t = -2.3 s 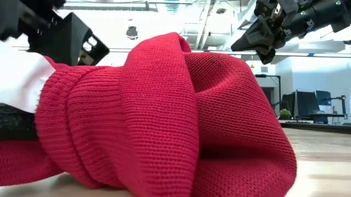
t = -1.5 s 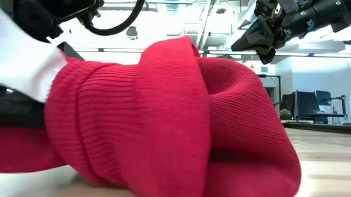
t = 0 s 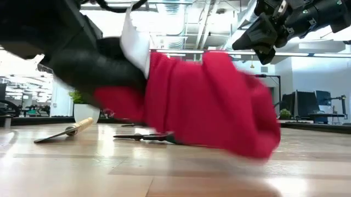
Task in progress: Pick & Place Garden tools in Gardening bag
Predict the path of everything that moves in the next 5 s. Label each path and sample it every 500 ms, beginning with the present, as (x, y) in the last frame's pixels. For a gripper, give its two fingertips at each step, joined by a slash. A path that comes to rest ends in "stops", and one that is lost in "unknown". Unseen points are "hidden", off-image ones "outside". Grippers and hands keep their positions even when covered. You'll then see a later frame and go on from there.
red and black gardening gloves: (177, 99) (207, 9) (211, 45) (211, 54) (210, 54) (211, 54) (214, 48) (218, 41) (217, 41) (217, 41) (219, 52)
robot's left gripper: (108, 77)/(108, 77) (151, 8)/(151, 8) (178, 43)/(178, 43) (182, 49)/(182, 49) (187, 49)/(187, 49) (189, 46)/(189, 46) (194, 40)/(194, 40) (198, 29)/(198, 29) (199, 27)/(199, 27) (200, 25)/(200, 24) (192, 0)/outside
robot's right gripper: (232, 46)/(232, 46) (244, 27)/(244, 27) (248, 35)/(243, 48) (255, 48)/(245, 71) (249, 46)/(235, 73) (245, 46)/(233, 72) (234, 31)/(223, 58) (230, 29)/(221, 54) (225, 41)/(222, 48) (225, 44)/(224, 46) (227, 54)/(227, 56)

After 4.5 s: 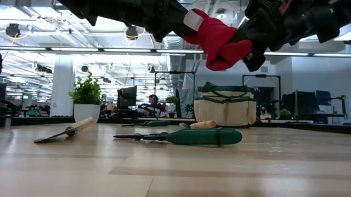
red and black gardening gloves: (217, 41) (219, 52) (222, 43) (218, 44) (221, 67) (224, 85) (224, 90) (224, 90) hidden hidden hidden
robot's left gripper: (200, 25)/(200, 24) (192, 0)/outside (161, 5)/outside (155, 7)/(155, 4) (155, 6)/(155, 4) (155, 7)/(155, 5) (156, 8)/(155, 6) (156, 8)/(155, 6) (156, 8)/(155, 6) (156, 9)/(155, 7) (146, 21)/(146, 21)
robot's right gripper: (225, 44)/(224, 46) (227, 54)/(227, 56) (230, 42)/(230, 43) (224, 45)/(225, 46) (227, 72)/(227, 72) (232, 87)/(232, 87) (237, 91)/(237, 90) (235, 90)/(238, 87) (233, 75)/(235, 73) (231, 55)/(231, 56) (229, 40)/(229, 40)

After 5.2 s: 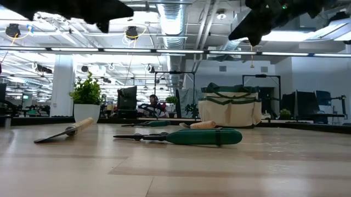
robot's left gripper: (134, 13)/(134, 13) (120, 24)/(120, 24) (122, 26)/(122, 26) (123, 29)/(123, 29) (131, 53)/(130, 53) (130, 53)/(130, 53) (132, 56)/(132, 56) (133, 61)/(133, 61) (143, 81)/(143, 81) (146, 83)/(148, 82) (147, 84)/(150, 83)
robot's right gripper: (229, 37)/(229, 37) (221, 26)/(221, 26) (221, 22)/(221, 22) (231, 20)/(231, 20) (234, 23)/(234, 23) (246, 25)/(246, 25) (245, 26)/(245, 26) (246, 30)/(246, 30) (245, 31)/(245, 31) (243, 34)/(243, 34) (243, 34)/(243, 34)

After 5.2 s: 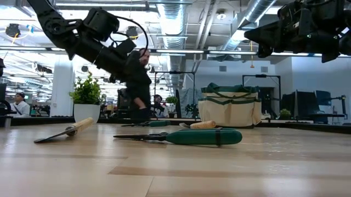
green-handled pruning snips: (149, 124) (149, 124) (149, 124) (149, 124) (149, 124) (149, 124) (149, 124) (149, 124) (150, 112) (150, 100) (150, 88)
robot's left gripper: (147, 83)/(151, 82) (161, 96)/(165, 96) (154, 115)/(158, 115) (152, 113)/(158, 113) (151, 113)/(158, 113) (148, 124)/(155, 124) (148, 125)/(155, 125) (148, 126)/(153, 125) (151, 126)/(151, 126) (152, 126)/(152, 126) (150, 80)/(151, 80)

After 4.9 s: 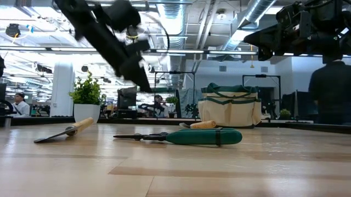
green-handled pruning snips: (150, 91) (151, 76) (160, 63) (174, 52) (188, 43) (195, 42) (197, 41) (197, 41) (198, 41) (208, 42) (227, 51)
robot's left gripper: (149, 92)/(149, 92) (150, 72)/(150, 72) (155, 62)/(155, 62) (173, 33)/(173, 34) (192, 41)/(193, 42) (197, 41)/(197, 41) (199, 41)/(199, 41) (199, 41)/(199, 41) (198, 41)/(200, 41) (189, 24)/(195, 24) (178, 28)/(181, 28)
robot's right gripper: (243, 38)/(243, 38) (242, 39)/(242, 39) (229, 32)/(229, 32) (215, 37)/(214, 41) (204, 37)/(204, 45) (203, 32)/(204, 41) (204, 31)/(204, 40) (204, 34)/(204, 36) (204, 33)/(204, 35) (213, 36)/(214, 38) (241, 45)/(242, 46)

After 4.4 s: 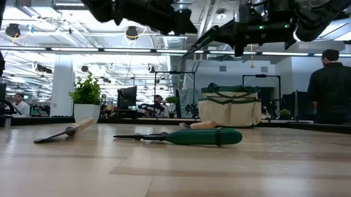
green-handled pruning snips: (204, 41) (224, 49) (243, 58) (263, 67) (262, 72) (254, 74) (251, 76) (250, 83) (253, 92) stops
robot's left gripper: (191, 29)/(196, 30) (179, 28)/(182, 28) (175, 34)/(175, 34) (174, 35)/(174, 35) (174, 35)/(174, 35) (174, 35)/(174, 35) stops
robot's right gripper: (210, 34)/(210, 36) (237, 44)/(237, 45) (245, 55)/(246, 56) (266, 53)/(267, 54) (257, 62)/(258, 63) (257, 60)/(258, 60) (255, 66)/(256, 66) (248, 75)/(250, 75) (246, 91)/(248, 91) (244, 81)/(253, 80) (254, 51)/(259, 52)

